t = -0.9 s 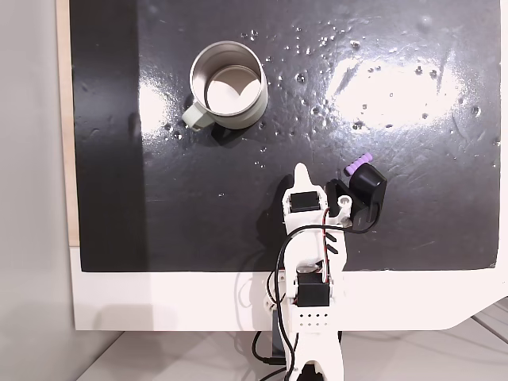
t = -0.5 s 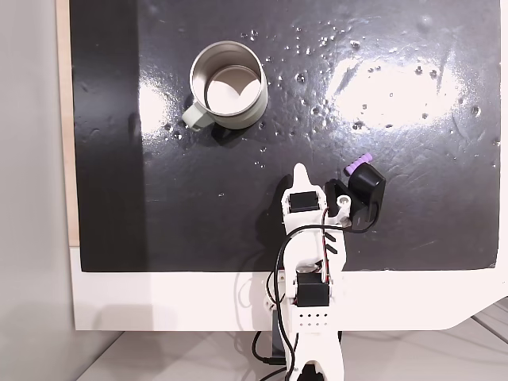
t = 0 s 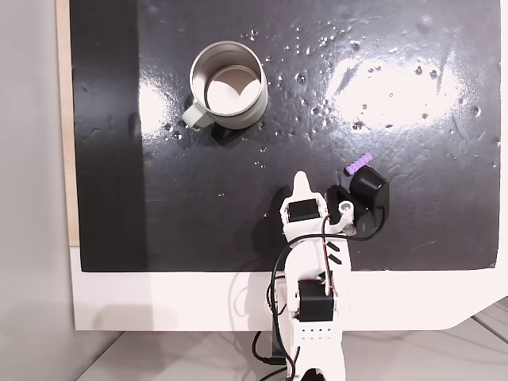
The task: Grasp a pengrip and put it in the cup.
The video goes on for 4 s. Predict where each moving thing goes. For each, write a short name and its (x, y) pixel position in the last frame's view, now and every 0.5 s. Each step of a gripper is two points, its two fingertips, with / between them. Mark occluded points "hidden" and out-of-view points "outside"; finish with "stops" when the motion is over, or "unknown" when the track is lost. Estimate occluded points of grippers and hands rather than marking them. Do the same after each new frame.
gripper: (307, 174)/(307, 174) (341, 184)/(341, 184) (361, 185)/(361, 185) (366, 178)/(360, 156) (355, 182)/(350, 171) (349, 167)/(349, 166) (278, 142)/(277, 141) (231, 111)/(231, 111) (225, 88)/(224, 86)

